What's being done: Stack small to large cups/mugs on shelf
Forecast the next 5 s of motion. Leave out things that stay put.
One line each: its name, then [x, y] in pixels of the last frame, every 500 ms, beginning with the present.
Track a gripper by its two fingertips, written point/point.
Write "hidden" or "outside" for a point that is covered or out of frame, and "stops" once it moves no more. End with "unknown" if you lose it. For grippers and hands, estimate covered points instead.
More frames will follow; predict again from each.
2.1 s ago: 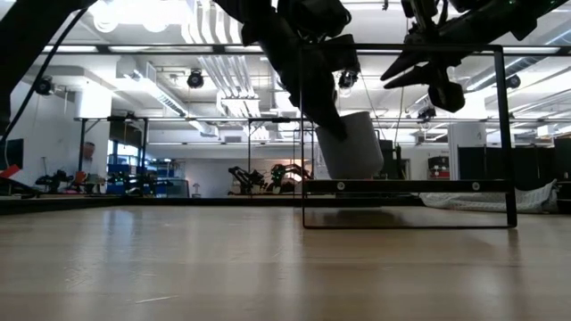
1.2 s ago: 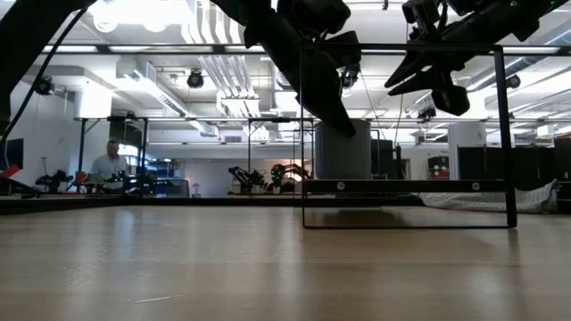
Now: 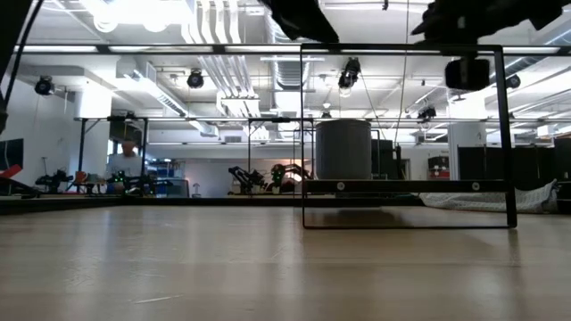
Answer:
robot's left gripper: [337, 44]/[337, 41] [313, 9]/[313, 5] [306, 10]/[306, 5] [305, 11]/[303, 6] [304, 4]/outside outside stops
robot's right gripper: [414, 36]/[415, 43] outside outside outside outside outside outside outside outside outside outside

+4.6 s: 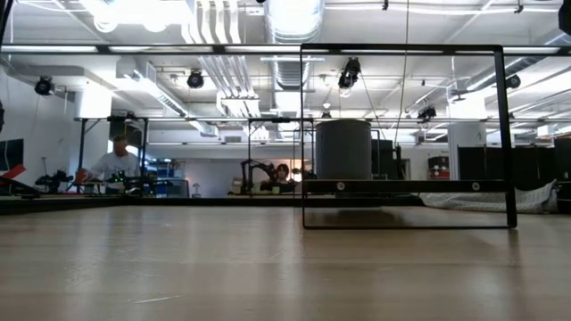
tall yellow ribbed cup: hidden hidden hidden hidden hidden hidden [527, 119] [456, 96] [403, 71] [385, 87] [381, 100]
robot's left gripper: outside outside outside outside outside outside outside outside [286, 5]/[286, 1] [280, 10]/[281, 5] [280, 10]/[281, 5]
robot's right gripper: outside outside outside outside outside outside [546, 87]/[546, 87] [460, 67]/[460, 67] [424, 53]/[424, 53] [398, 69]/[398, 69] [398, 78]/[398, 78]

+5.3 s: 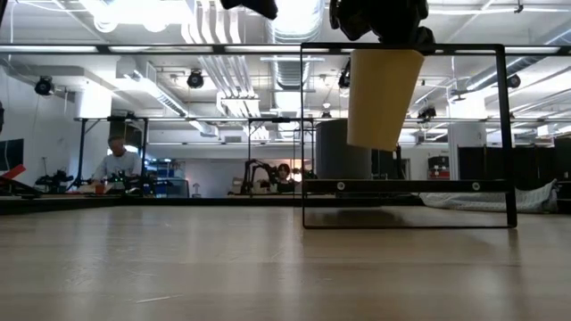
tall yellow ribbed cup: [381, 99] [376, 104] [370, 109] [368, 115] [366, 121] [364, 127] [371, 125] stops
robot's left gripper: [276, 15]/[277, 11] [247, 40]/[248, 39] [217, 42]/[218, 43] [210, 30]/[212, 31] stops
robot's right gripper: [398, 79]/[398, 79] [398, 81]/[398, 81] [394, 89]/[394, 89] [390, 92]/[390, 92] [387, 102]/[387, 102] [386, 106]/[386, 106] [391, 104]/[391, 104] [393, 103]/[393, 104] [390, 102]/[393, 104] [388, 101]/[391, 104] [364, 26]/[367, 32]

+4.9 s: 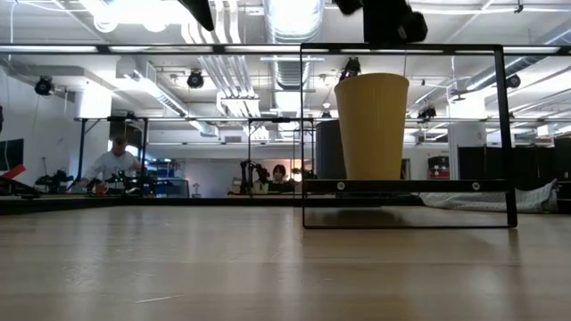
robot's left gripper: [211, 29]/[212, 29] outside outside outside outside outside outside outside [133, 27]/[127, 18] [138, 66]/[133, 58] [137, 76]/[133, 68]
robot's right gripper: [370, 47]/[373, 52] outside outside outside outside outside outside outside outside outside outside

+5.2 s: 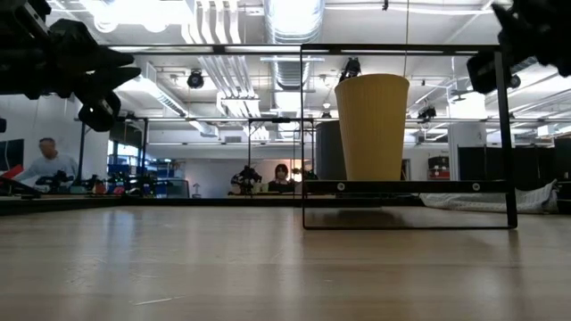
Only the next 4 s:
robot's right gripper: outside/[497, 3] [505, 47]/[496, 54] stops

